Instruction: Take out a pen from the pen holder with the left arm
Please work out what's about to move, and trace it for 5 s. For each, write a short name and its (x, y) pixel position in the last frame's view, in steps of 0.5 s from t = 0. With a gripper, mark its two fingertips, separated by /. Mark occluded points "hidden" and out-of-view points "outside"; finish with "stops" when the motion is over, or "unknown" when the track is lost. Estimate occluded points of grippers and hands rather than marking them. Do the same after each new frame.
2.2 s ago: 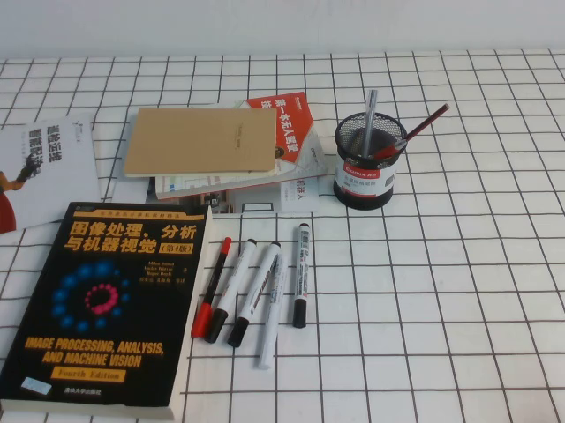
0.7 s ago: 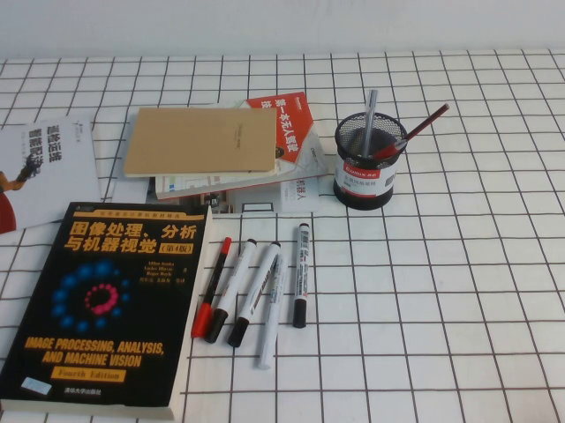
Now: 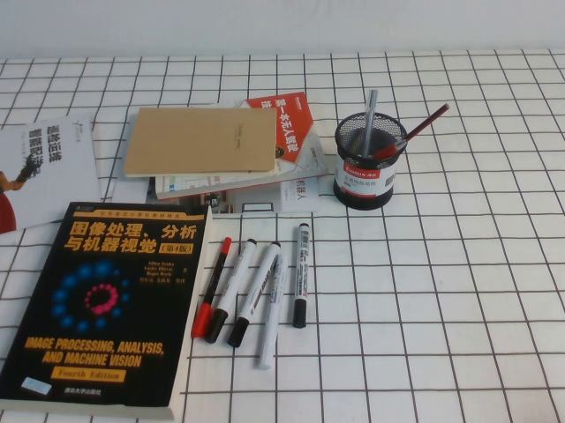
red gel pen: (379, 158) (379, 158) (379, 158) (379, 158) (379, 158) (379, 158) (379, 158) (379, 158) (377, 126) (375, 87) (362, 63)
black robot gripper: outside outside (51, 216)/(39, 197) (185, 197)/(171, 172) (318, 177)/(302, 147) (402, 167)/(384, 135) (411, 168)/(392, 139) (413, 156)/(399, 138) (415, 113)/(402, 99) (416, 64)/(405, 49) (408, 29)/(399, 15)

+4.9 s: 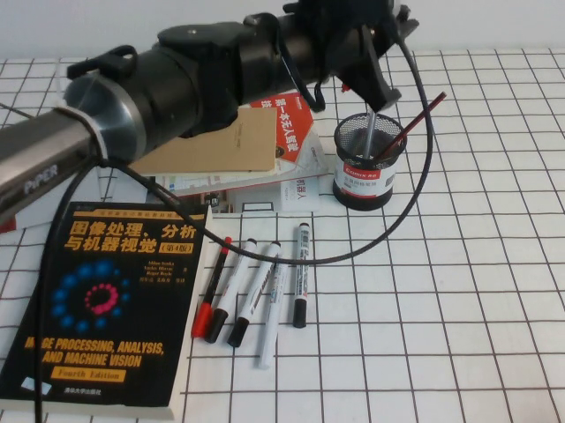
red gel pen: (373, 56) (318, 94) (245, 184) (235, 262) (238, 286) (248, 290) stops
black robot gripper: (418, 24)/(408, 10) (372, 50)/(364, 34) (290, 133)/(280, 122) (260, 216)/(244, 211) (257, 239)/(238, 234) (257, 212)/(233, 212) (198, 167)/(186, 172) (104, 309)/(91, 311) (93, 346)/(87, 333) (88, 375)/(83, 360) outside

